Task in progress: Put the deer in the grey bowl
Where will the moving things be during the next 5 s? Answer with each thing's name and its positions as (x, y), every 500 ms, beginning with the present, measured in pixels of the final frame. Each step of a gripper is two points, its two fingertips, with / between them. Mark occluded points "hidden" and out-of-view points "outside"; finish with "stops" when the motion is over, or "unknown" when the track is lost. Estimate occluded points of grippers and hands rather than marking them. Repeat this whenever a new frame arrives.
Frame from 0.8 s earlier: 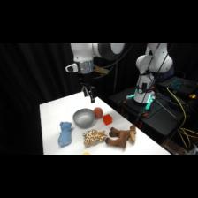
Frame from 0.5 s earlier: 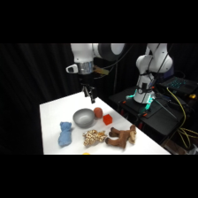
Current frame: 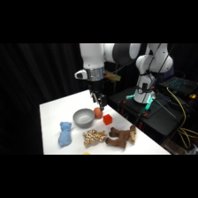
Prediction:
brown plush deer: (122, 137) (122, 137) (122, 137) (122, 137) (120, 135) (115, 127) (104, 115) (90, 108) (83, 110) (81, 113) (81, 115)
grey bowl: (84, 118) (84, 118) (84, 118) (84, 118) (84, 118) (84, 118) (84, 118) (84, 118) (84, 118) (83, 120) (81, 123)
black robot gripper: (94, 102)/(102, 110) (107, 112)/(117, 122) (116, 121)/(128, 130) (122, 129)/(133, 137) (122, 132)/(129, 138) (117, 123)/(122, 127) (107, 111)/(110, 114) (93, 104)/(96, 107) (86, 108)/(88, 110) (83, 111)/(86, 113) (84, 112)/(86, 114)

